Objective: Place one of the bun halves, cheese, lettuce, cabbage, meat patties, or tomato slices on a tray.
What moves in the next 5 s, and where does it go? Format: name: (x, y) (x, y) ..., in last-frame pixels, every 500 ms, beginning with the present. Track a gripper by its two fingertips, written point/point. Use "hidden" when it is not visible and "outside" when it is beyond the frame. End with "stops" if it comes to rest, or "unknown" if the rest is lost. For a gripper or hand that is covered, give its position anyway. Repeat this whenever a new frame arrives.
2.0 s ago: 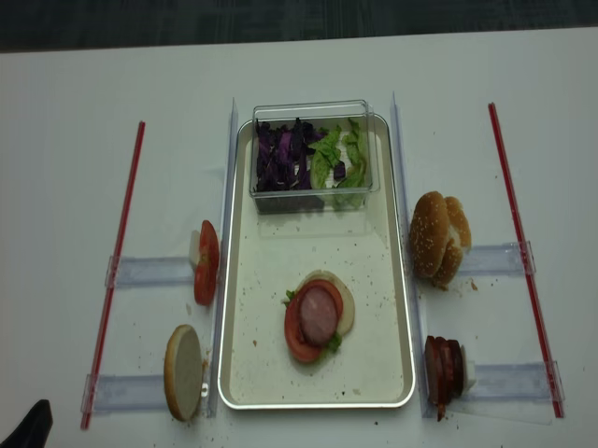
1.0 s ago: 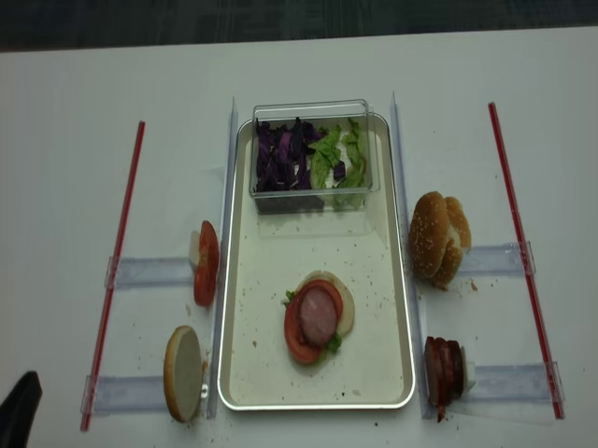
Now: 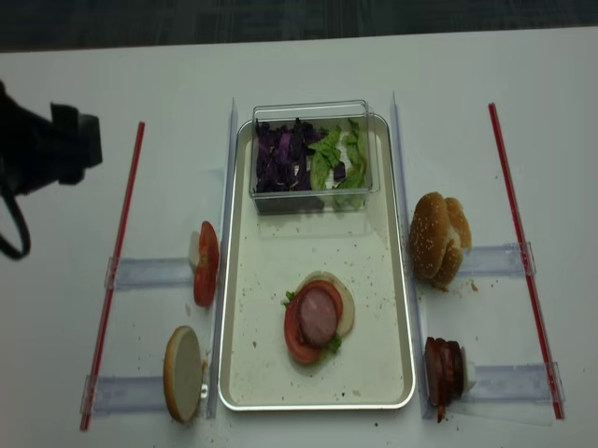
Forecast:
black robot gripper: (93, 118)/(49, 119) (137, 106)/(85, 118) (164, 134)/(118, 132) (181, 138)/(137, 135) (213, 140)/(172, 131) (286, 160)/(252, 143) (296, 168)/(262, 150) (303, 158)/(270, 142) (299, 161)/(265, 147) (301, 169)/(269, 156) (299, 169)/(271, 157)

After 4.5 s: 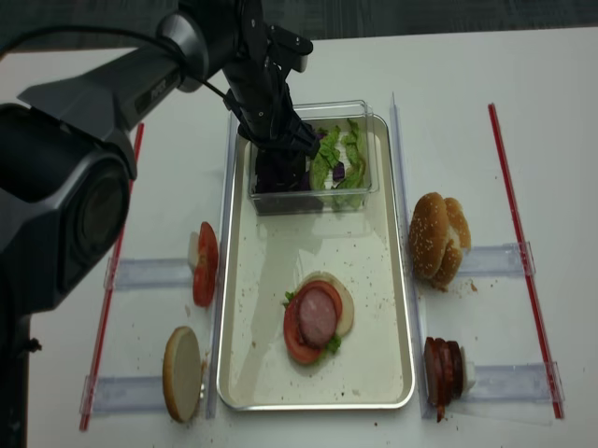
clump of purple cabbage strips: (285, 156) (285, 156) (284, 157) (283, 156) (283, 148) (283, 114) (285, 84) (289, 59) (307, 53) (307, 106) (303, 183)
black robot gripper: (301, 169)/(269, 156) (299, 169)/(271, 157) (297, 168)/(273, 158) (289, 164)/(280, 159) (288, 154)/(280, 150) (289, 116)/(282, 112) (292, 86)/(283, 82) (297, 60)/(289, 56) (318, 53)/(309, 49) (318, 105)/(309, 100) (312, 183)/(303, 178)

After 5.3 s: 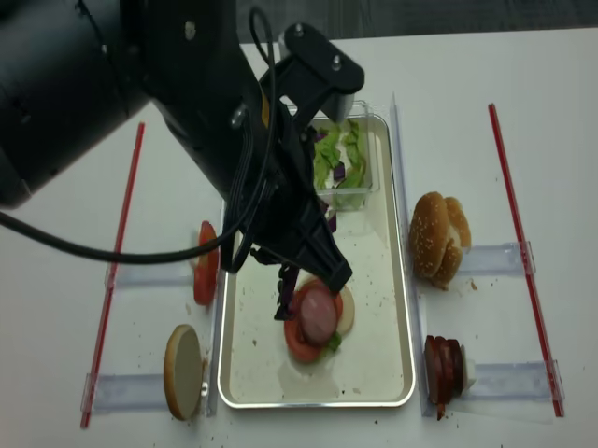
clump of purple cabbage strips: (296, 256) (294, 313) (307, 313) (310, 306) (312, 300) (313, 296) (311, 305) (310, 308) (312, 312) stops
black robot gripper: (303, 259)/(293, 254) (300, 316)/(291, 310) (315, 313)/(306, 307) (316, 305)/(307, 300) (318, 298)/(309, 293) (319, 294)/(310, 289) (316, 307)/(308, 303) (316, 311)/(307, 307) (319, 316)/(309, 310) (321, 319)/(309, 311) (322, 319)/(307, 306)

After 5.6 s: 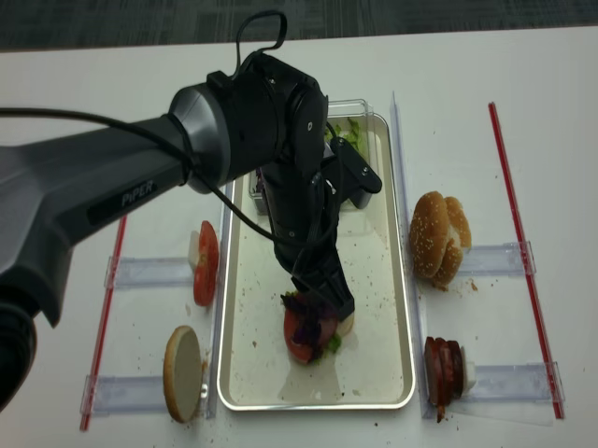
black robot gripper: (323, 318)/(304, 301) (323, 319)/(303, 295) (323, 320)/(302, 290) (322, 320)/(300, 289) (327, 311)/(304, 279) (341, 274)/(319, 247) (328, 231)/(302, 204) (302, 200)/(272, 173) (257, 167)/(223, 139) (193, 141)/(149, 123) (153, 131)/(101, 120)

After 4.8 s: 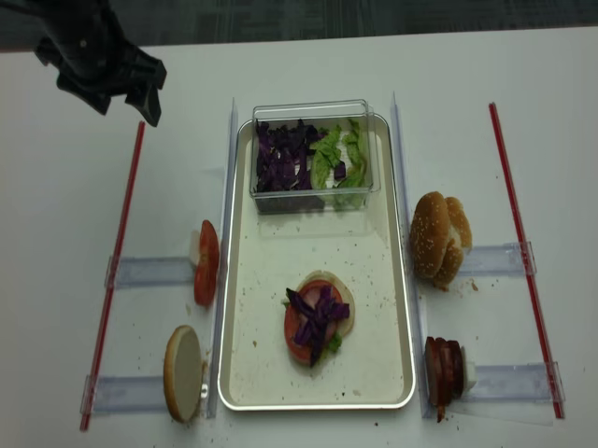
black robot gripper: (155, 126)/(104, 114) (149, 138)/(98, 129) (142, 153)/(89, 146) (124, 196)/(66, 186) (100, 264)/(34, 256) (73, 338)/(5, 351) (69, 376)/(2, 386) (66, 413)/(0, 420) (49, 402)/(0, 409) (45, 399)/(0, 406) (44, 399)/(0, 405)

